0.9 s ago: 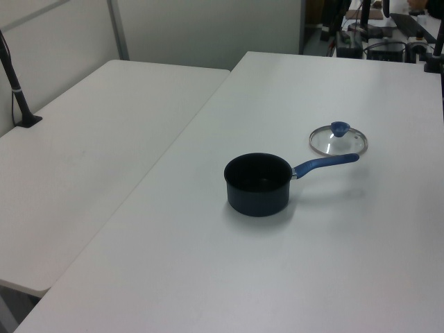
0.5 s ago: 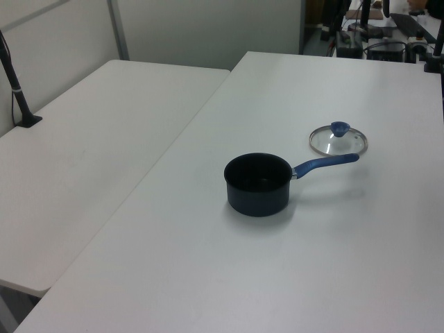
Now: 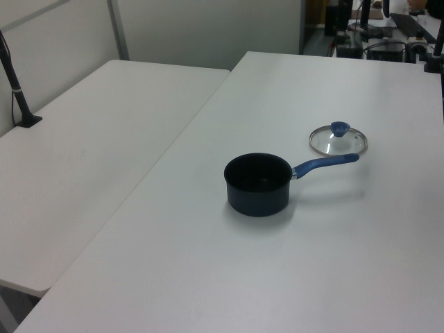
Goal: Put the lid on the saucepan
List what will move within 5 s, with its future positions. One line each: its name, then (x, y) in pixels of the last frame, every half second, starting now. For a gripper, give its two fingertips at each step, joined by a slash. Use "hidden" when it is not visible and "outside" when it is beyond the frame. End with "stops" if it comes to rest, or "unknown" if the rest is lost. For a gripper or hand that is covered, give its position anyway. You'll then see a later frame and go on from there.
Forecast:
glass lid with blue knob: (339, 140) (339, 140) (339, 140) (339, 140) (339, 141) (333, 129) (304, 106) (268, 135) (258, 163) (257, 171) (257, 171)
gripper: (342, 31)/(339, 44) (350, 81)/(343, 95) (340, 120)/(328, 134) (341, 125)/(328, 139) (342, 128)/(332, 140) (343, 120)/(334, 130) (311, 83)/(300, 90) (272, 126)/(257, 134) (266, 149)/(251, 159) (265, 156)/(247, 168) (280, 109)/(256, 121)

